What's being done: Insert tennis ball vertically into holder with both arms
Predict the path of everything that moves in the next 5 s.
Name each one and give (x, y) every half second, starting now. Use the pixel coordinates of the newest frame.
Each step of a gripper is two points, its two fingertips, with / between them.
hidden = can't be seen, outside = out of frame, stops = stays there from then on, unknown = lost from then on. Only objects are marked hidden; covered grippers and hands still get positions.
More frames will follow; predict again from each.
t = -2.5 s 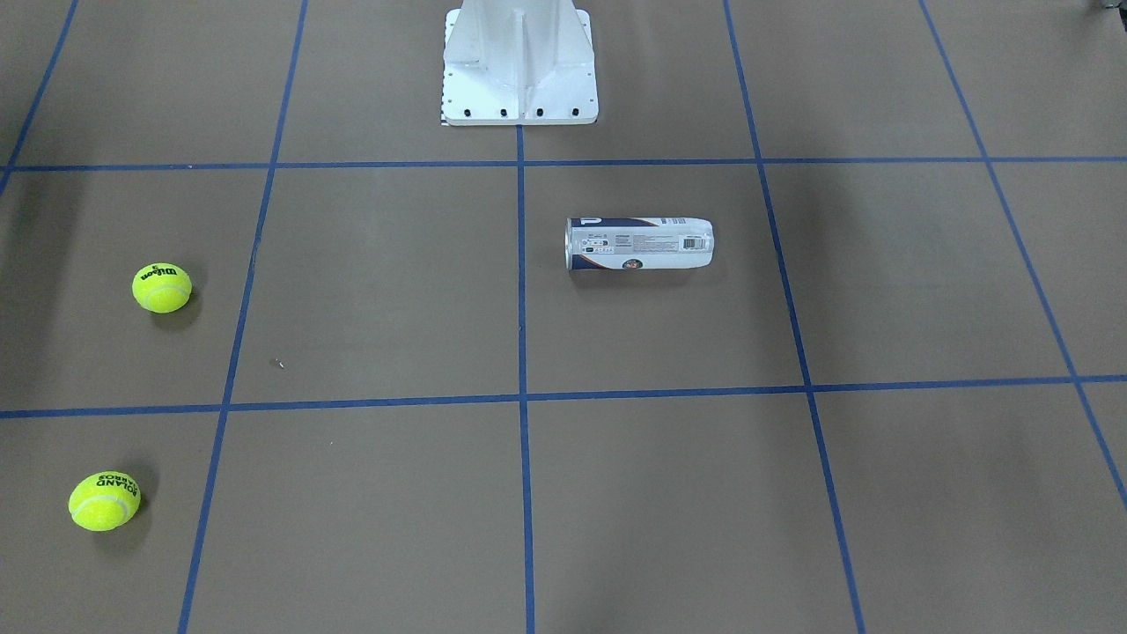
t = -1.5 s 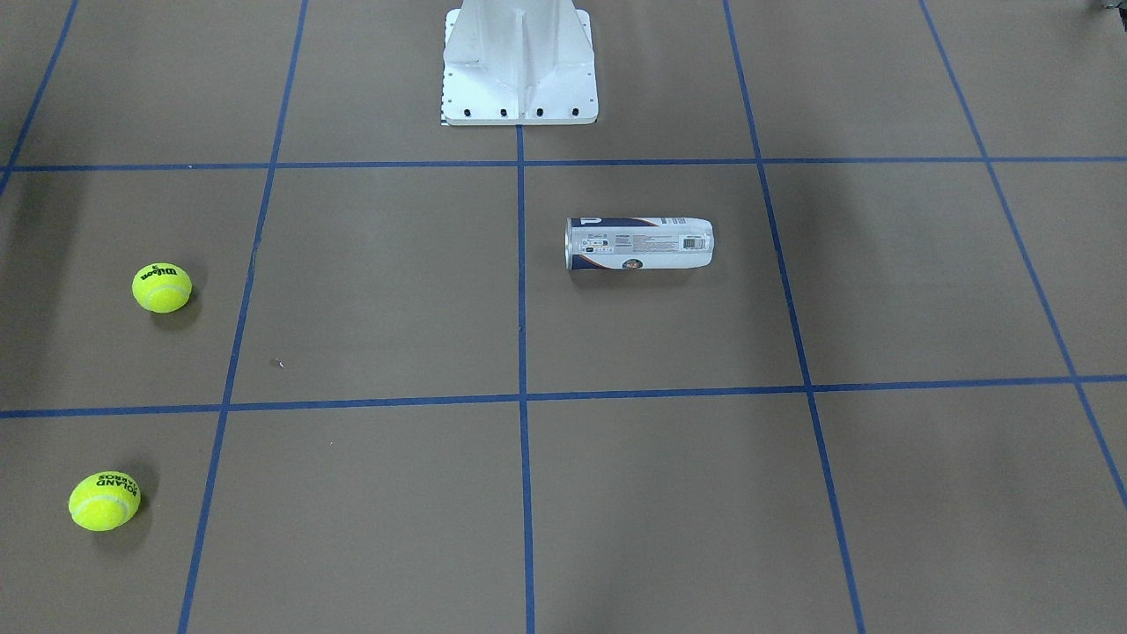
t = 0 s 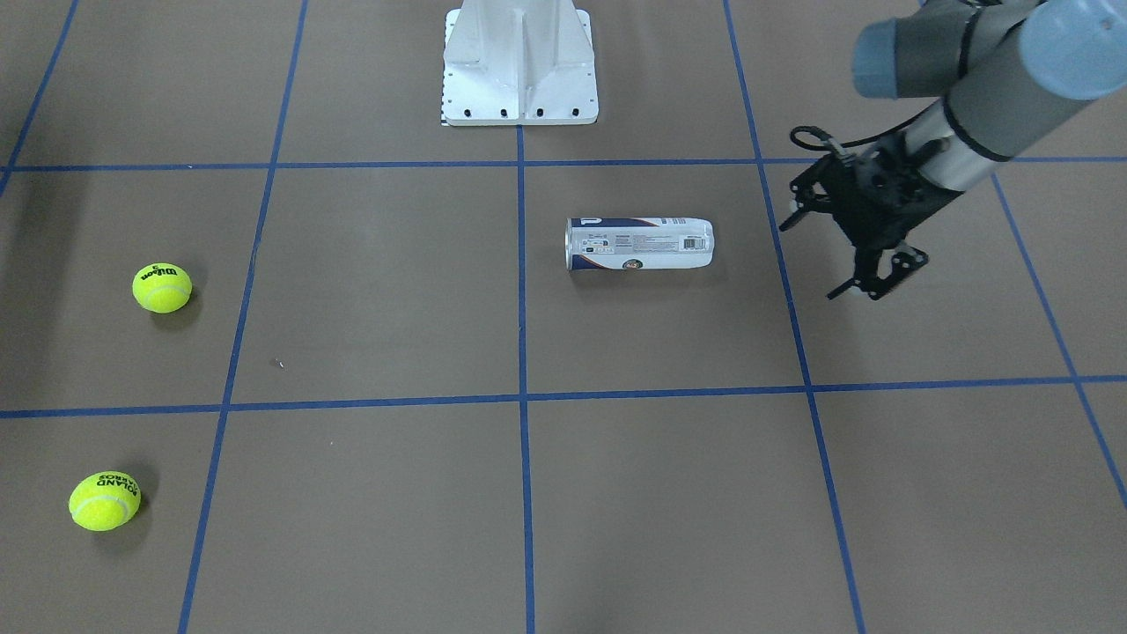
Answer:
robot's left gripper: (839, 294)/(793, 232) (661, 259)/(632, 198) (610, 259)/(592, 199) (588, 259)/(578, 203) (583, 265)/(575, 210) (578, 274)/(571, 220) stops

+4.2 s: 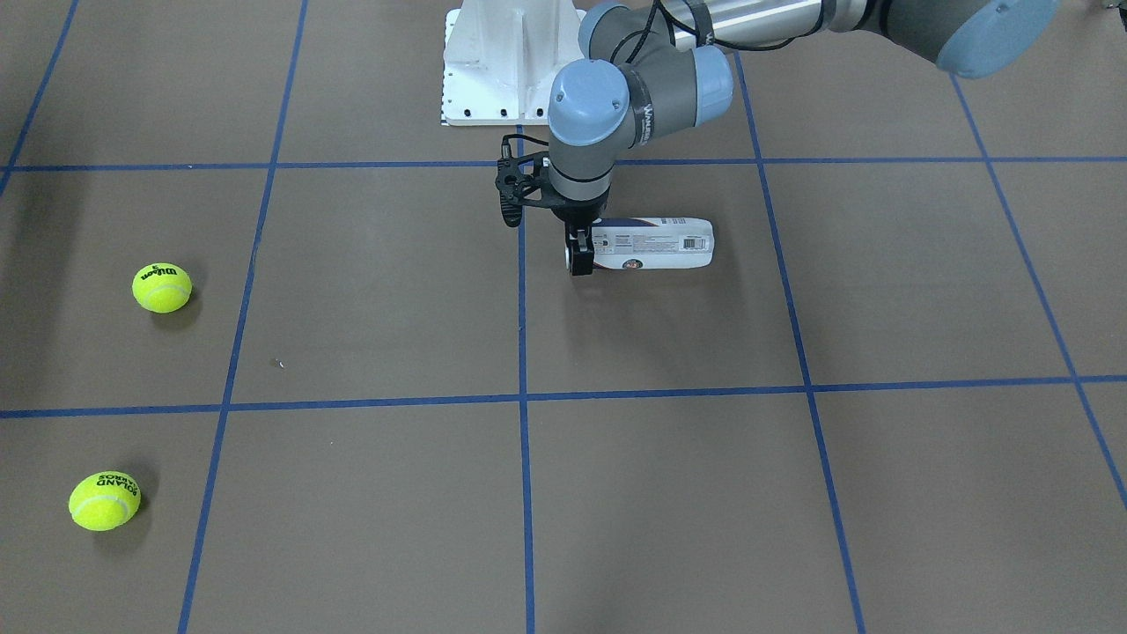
white and navy tennis ball can: (639, 243) (639, 243) (639, 243) (639, 243) (633, 241) (628, 238) (622, 236) (552, 235) (502, 244) (503, 267) (526, 275)
robot's left gripper: (577, 269)/(571, 217) (574, 267)/(568, 215) (573, 269)/(567, 217) (569, 271)/(564, 220) (571, 273)/(566, 229) (568, 271)/(563, 227) (548, 255)/(540, 209) (497, 240)/(474, 190) (475, 245)/(433, 186) (520, 278)/(479, 214) (574, 293)/(535, 234)

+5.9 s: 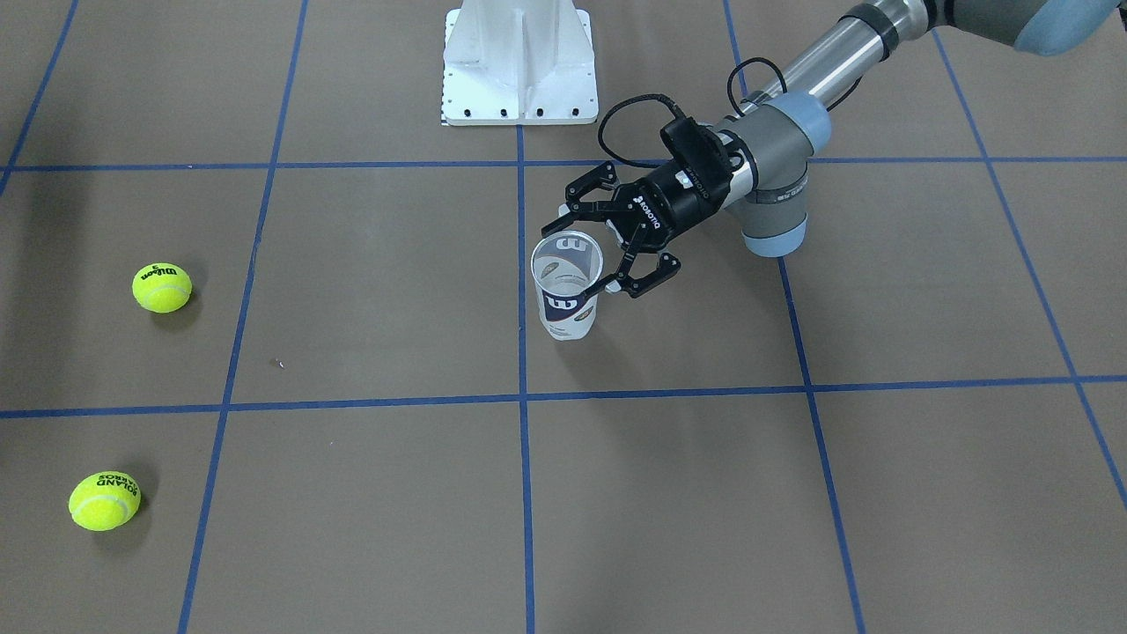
robot's left gripper: (581, 293)/(545, 238) (573, 285)/(538, 232) (573, 285)/(538, 232) (571, 286)/(536, 233) (576, 288)/(535, 226) (574, 287)/(533, 225) (573, 282)/(532, 219) (588, 244)/(546, 177) (660, 236)/(616, 174) (689, 262)/(645, 205) (690, 277)/(646, 223)

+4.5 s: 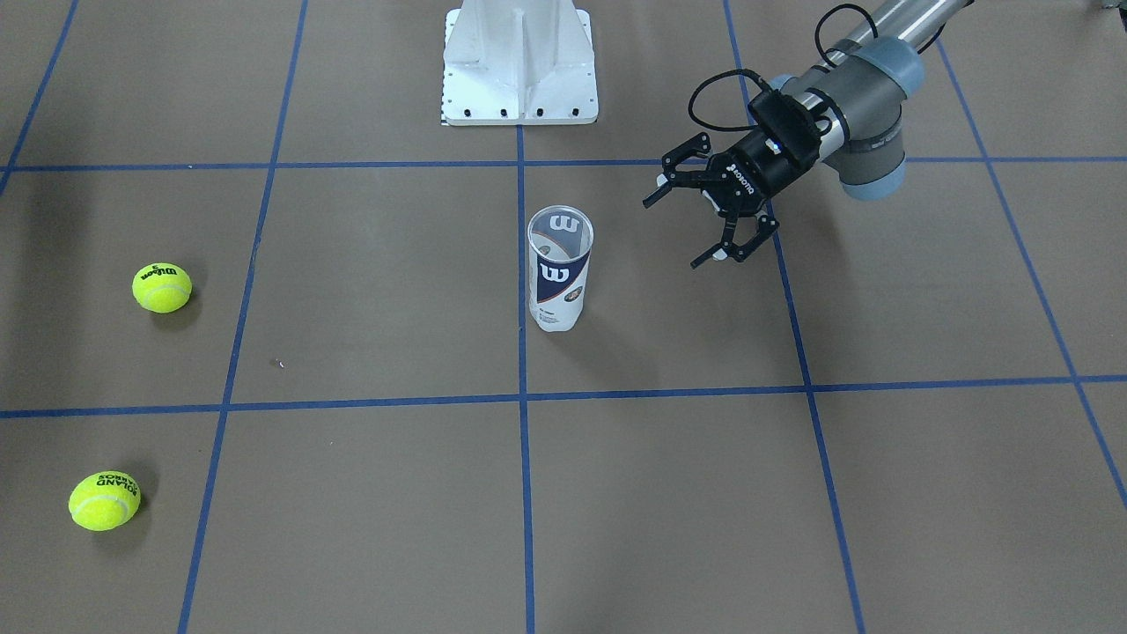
yellow Wilson tennis ball: (162, 287) (162, 287) (162, 287) (162, 287) (162, 287) (161, 288) (160, 292) (160, 298) (172, 310) (197, 307) (222, 304)
robot's left gripper: (689, 263)/(645, 207) (689, 277)/(646, 223) (689, 279)/(645, 226) (689, 281)/(646, 229) (691, 283)/(647, 231) (692, 284)/(648, 232) (693, 285)/(649, 233) (693, 289)/(650, 239) (681, 287)/(640, 238) (651, 271)/(616, 222) (626, 274)/(594, 227)
robot's right gripper: outside outside (76, 286)/(12, 290) (155, 281)/(92, 289) (178, 279)/(116, 287) (189, 279)/(128, 287) (193, 284)/(136, 291) (187, 297)/(142, 304) (205, 307)/(157, 315) (235, 305)/(186, 313) (257, 299)/(207, 310)

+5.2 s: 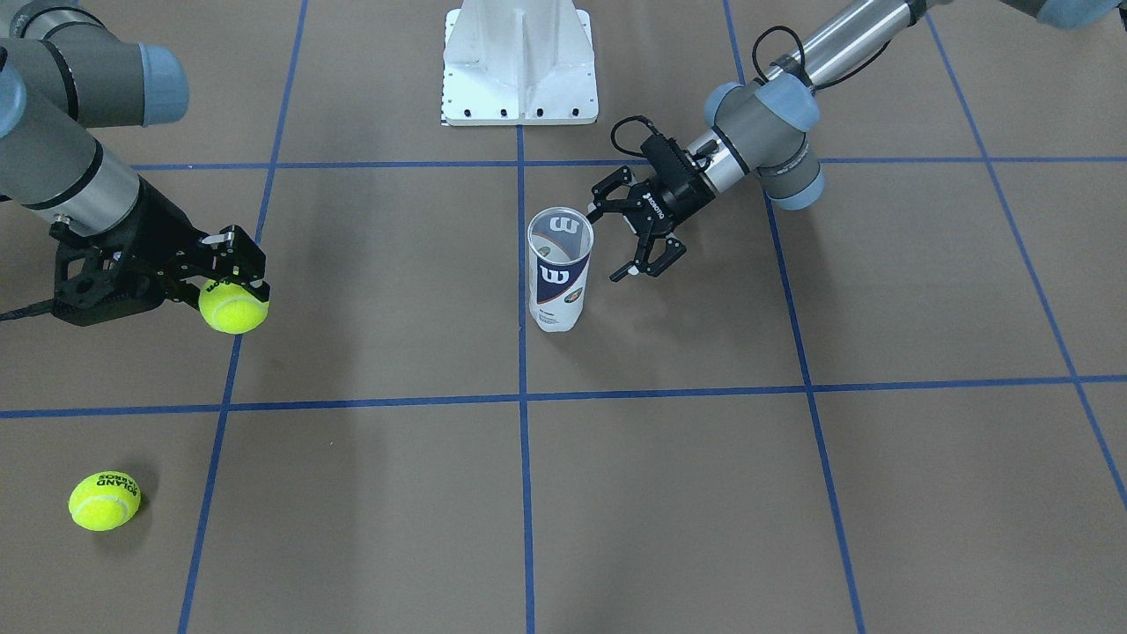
yellow Wilson tennis ball: (232, 303) (253, 300) (268, 297) (276, 294) (281, 291) (285, 288) (287, 286) (295, 278) (313, 262) (339, 245) (387, 222)
robot's left gripper: (610, 278)/(580, 231) (589, 284)/(558, 236) (593, 290)/(560, 242) (591, 292)/(558, 244) (586, 295)/(552, 247) (581, 299)/(547, 251) (567, 309)/(534, 261) (567, 310)/(534, 263) (566, 312)/(532, 265) (559, 316)/(525, 268) (557, 317)/(523, 270)
robot's right gripper: (267, 298)/(217, 310) (287, 295)/(237, 307) (300, 293)/(250, 306) (314, 288)/(263, 302) (316, 285)/(265, 299) (319, 282)/(268, 296) (320, 281)/(269, 296) (328, 273)/(277, 289) (349, 258)/(298, 276) (367, 238)/(316, 258) (417, 214)/(367, 236)

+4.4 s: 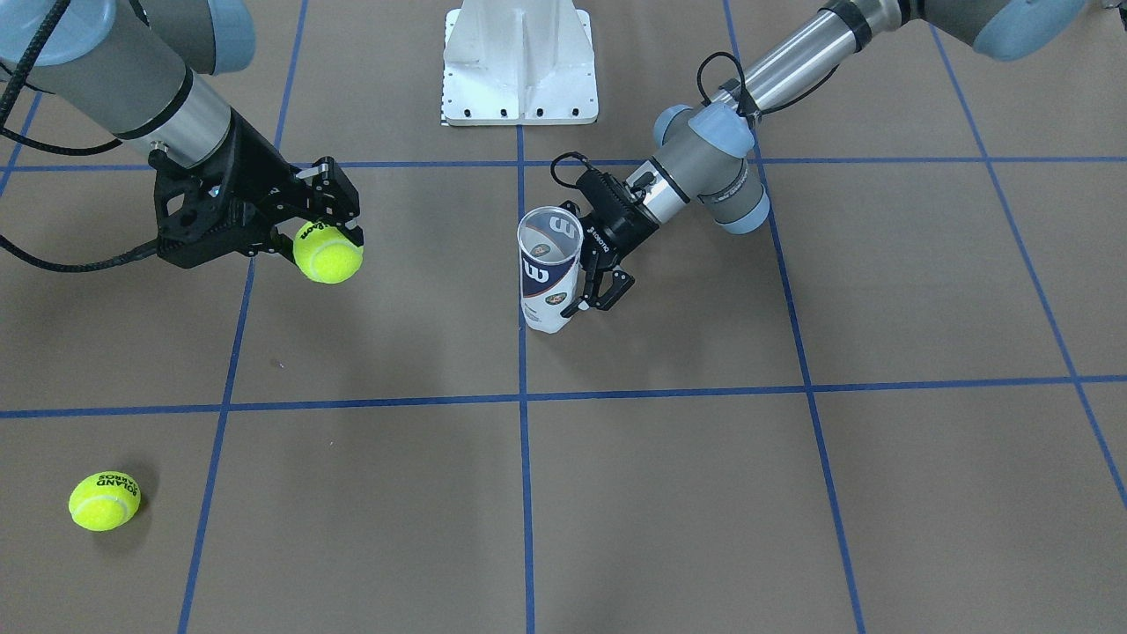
yellow Wilson tennis ball: (328, 250) (376, 227) (427, 220) (479, 223) (531, 226) (552, 226) (555, 225) (555, 226) (553, 227) (549, 245) (544, 281)
robot's right gripper: (360, 244)/(310, 263) (403, 220)/(352, 241) (466, 200)/(415, 223) (551, 216)/(497, 238) (579, 217)/(524, 239) (583, 216)/(528, 237) (585, 215)/(531, 236) (584, 217)/(530, 237) (581, 218)/(528, 238) (581, 218)/(526, 238) (588, 211)/(516, 238)

